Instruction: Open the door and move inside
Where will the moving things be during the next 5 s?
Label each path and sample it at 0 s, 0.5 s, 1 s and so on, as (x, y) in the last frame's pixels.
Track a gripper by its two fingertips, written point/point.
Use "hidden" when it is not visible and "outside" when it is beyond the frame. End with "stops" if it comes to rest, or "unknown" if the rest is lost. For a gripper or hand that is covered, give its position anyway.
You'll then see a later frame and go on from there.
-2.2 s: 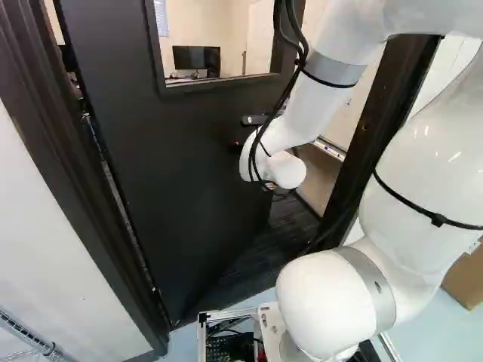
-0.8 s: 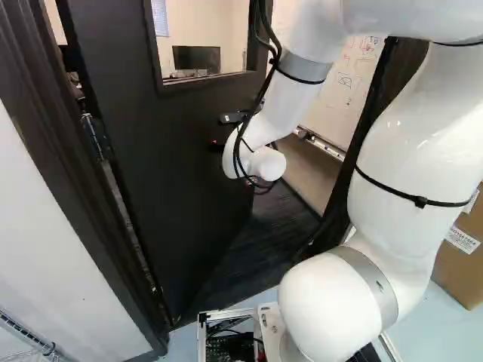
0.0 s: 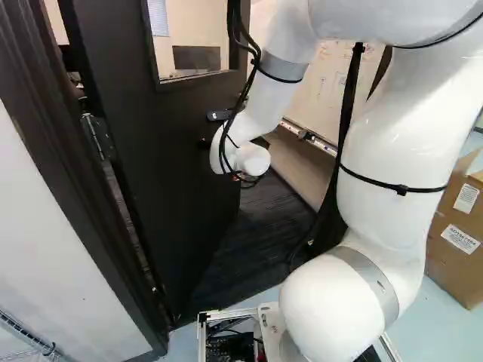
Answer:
black door with window: (168, 126) (163, 126) (157, 125) (149, 125) (142, 125) (136, 125) (129, 126) (123, 127) (118, 128) stops
robot's right gripper: (202, 140)/(231, 136) (195, 138)/(224, 135) (187, 137)/(216, 134) (178, 137)/(206, 132) (167, 138)/(196, 131) (157, 139)/(186, 130) (146, 140)/(174, 129) (144, 140)/(172, 129) (145, 140)/(174, 129) (156, 139)/(185, 129) (168, 141)/(196, 131)

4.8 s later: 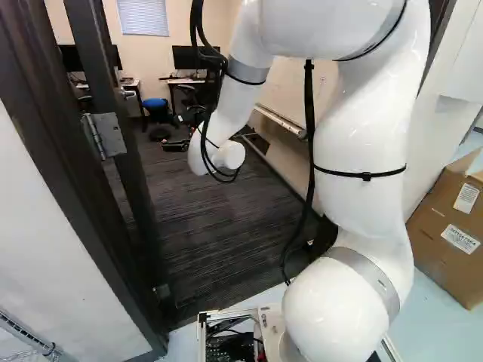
black door with window: (118, 128) (118, 128) (118, 128) (118, 128) (118, 128) (118, 128) (118, 128) (118, 128) (118, 128) (115, 133) (104, 142)
robot's right gripper: (163, 140)/(191, 130) (175, 142)/(203, 132) (181, 142)/(209, 133) (194, 143)/(223, 135) (217, 148)/(246, 142) (237, 157)/(269, 153) (248, 163)/(280, 161) stops

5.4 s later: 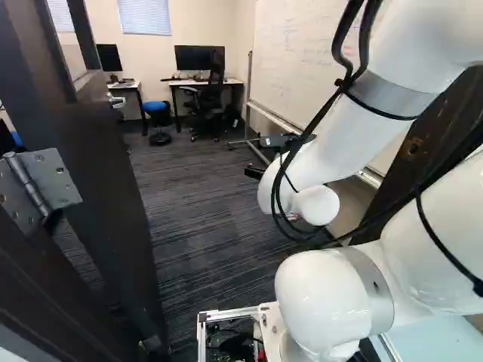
black door with window: (95, 149) (95, 157) (95, 164) (85, 175) (80, 185) (77, 193) (73, 197) (66, 208) (55, 244) (43, 302) hidden

